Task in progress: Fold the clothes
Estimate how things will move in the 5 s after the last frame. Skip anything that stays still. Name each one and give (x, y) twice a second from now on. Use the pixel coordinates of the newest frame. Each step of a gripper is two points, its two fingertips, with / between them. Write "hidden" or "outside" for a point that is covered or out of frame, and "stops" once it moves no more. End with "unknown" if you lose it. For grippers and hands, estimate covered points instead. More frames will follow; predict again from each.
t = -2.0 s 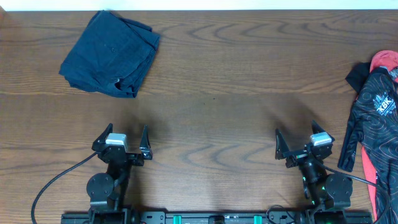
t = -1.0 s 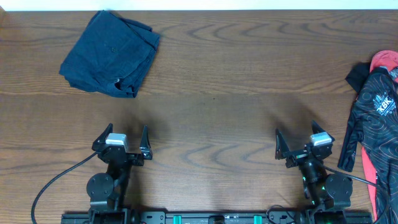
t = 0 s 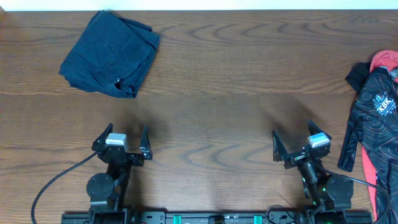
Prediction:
black patterned jersey: (377, 132) (377, 132) (377, 132) (377, 132) (377, 132) (377, 132) (372, 135) (349, 139) (313, 144) (291, 144) (290, 141)
robot's left gripper: (112, 127)/(144, 131) (125, 127)/(153, 134) (115, 123)/(144, 124) (124, 112)/(151, 107) stops
robot's right gripper: (274, 131)/(305, 121) (262, 140)/(289, 124) (269, 109)/(297, 104) (269, 96)/(296, 99) (331, 106)/(353, 123) (341, 129)/(354, 142) (344, 125)/(344, 125) (292, 84)/(292, 84) (203, 109)/(206, 108) (260, 81)/(264, 83) (278, 94)/(278, 94)

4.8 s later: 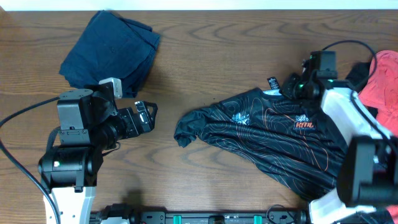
black patterned jersey: (291, 142) (287, 139) (285, 137) (284, 134) (282, 134) (281, 134) (230, 137) (222, 137) (222, 133) (222, 129) (223, 126)
robot's left gripper: (126, 111)/(153, 108) (126, 112)/(153, 108) (127, 117)/(154, 113) (148, 120)/(174, 124) (164, 118)/(185, 122) (174, 127)/(174, 127) (114, 136)/(115, 136) (105, 141)/(118, 136) (109, 141)/(122, 135) (113, 139)/(125, 133) (115, 122)/(129, 116)
robot's right gripper: (282, 92)/(282, 92) (264, 75)/(264, 75) (210, 62)/(211, 62) (248, 50)/(258, 54) (287, 75)/(301, 81) (289, 79)/(305, 86) (290, 85)/(309, 94) (261, 96)/(280, 103) (246, 69)/(246, 69) (243, 42)/(255, 48) (308, 96)/(322, 108)

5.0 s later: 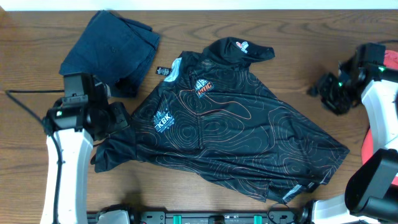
black patterned jersey: (223, 126) (223, 126) (224, 122) (224, 120) (224, 118) (224, 116) (223, 113) (223, 113) (223, 114) (212, 116) (217, 120)
robot's left gripper: (115, 122)/(129, 116) (114, 121)/(130, 115) (115, 120)/(131, 114) (121, 118)/(136, 114) (149, 109)/(164, 111) (151, 112)/(166, 112) (163, 101)/(178, 104) (192, 91)/(196, 92) (173, 103)/(174, 103) (142, 112)/(145, 112) (142, 94)/(155, 92)
robot's right gripper: (308, 96)/(322, 108) (303, 132)/(313, 141) (319, 105)/(319, 105) (317, 74)/(326, 84) (297, 114)/(312, 127) (299, 111)/(301, 113) (294, 85)/(303, 94) (299, 104)/(305, 109) (295, 111)/(301, 116) (295, 115)/(306, 122) (293, 146)/(293, 146)

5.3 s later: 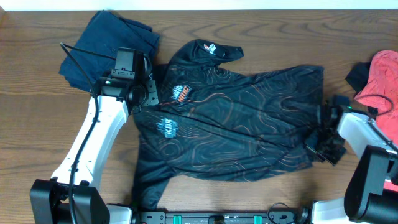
black patterned jersey: (223, 121) (226, 122) (230, 123) (228, 122) (223, 119) (224, 118) (229, 116) (230, 116) (230, 116) (229, 114) (227, 110)
robot's left gripper: (142, 96)/(156, 94) (163, 89)/(179, 91) (187, 71)/(199, 76) (185, 75)/(190, 77) (166, 74)/(175, 75) (171, 63)/(187, 66) (167, 71)/(183, 75) (172, 85)/(187, 90) (174, 89)/(190, 94) (175, 90)/(190, 95) (173, 92)/(191, 97)
robot's right gripper: (317, 160)/(317, 161) (321, 146)/(327, 152) (309, 103)/(316, 108) (298, 107)/(306, 112) (306, 85)/(317, 92) (302, 85)/(305, 88) (323, 82)/(327, 85) (312, 94)/(320, 103) (314, 98)/(316, 100) (302, 94)/(302, 94) (291, 75)/(294, 79)

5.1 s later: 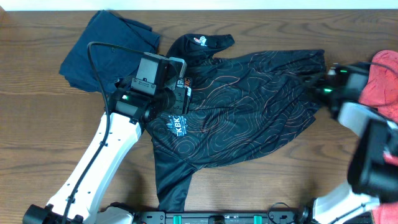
black patterned jersey: (227, 110) (227, 110) (227, 110) (227, 110) (228, 110) (231, 112) (235, 114) stops
robot's left gripper: (173, 93)/(191, 98) (173, 93)/(192, 98) (172, 94)/(191, 99) (172, 94)/(191, 99) (172, 96)/(191, 102) (171, 97)/(191, 102) (166, 103)/(192, 111) (146, 147)/(174, 144) (154, 159)/(165, 156) (154, 176)/(155, 176) (146, 175)/(147, 174)
robot's right gripper: (304, 79)/(307, 84) (328, 123)/(334, 134) (314, 119)/(319, 129) (310, 114)/(316, 123) (312, 125)/(312, 125) (329, 153)/(329, 153) (336, 169)/(336, 169) (338, 168)/(338, 168) stops

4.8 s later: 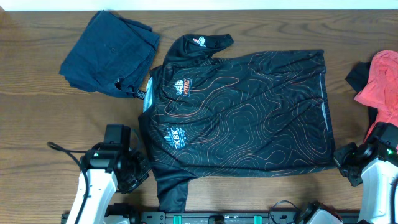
robot's left gripper: (146, 173)/(147, 173) (148, 164)/(153, 161) (157, 127)/(164, 127) (175, 132)/(181, 133) (179, 133)/(186, 136) (179, 133)/(186, 136) (165, 121)/(180, 124) (162, 115)/(178, 117) stops
robot's right gripper: (341, 165)/(341, 165) (340, 157)/(347, 170) (325, 114)/(328, 117) (312, 99)/(322, 109) (313, 99)/(319, 104) (321, 104)/(321, 104) (321, 98)/(327, 108) (314, 95)/(319, 102) (316, 98)/(320, 102) (318, 101)/(318, 101) (335, 99)/(336, 100)

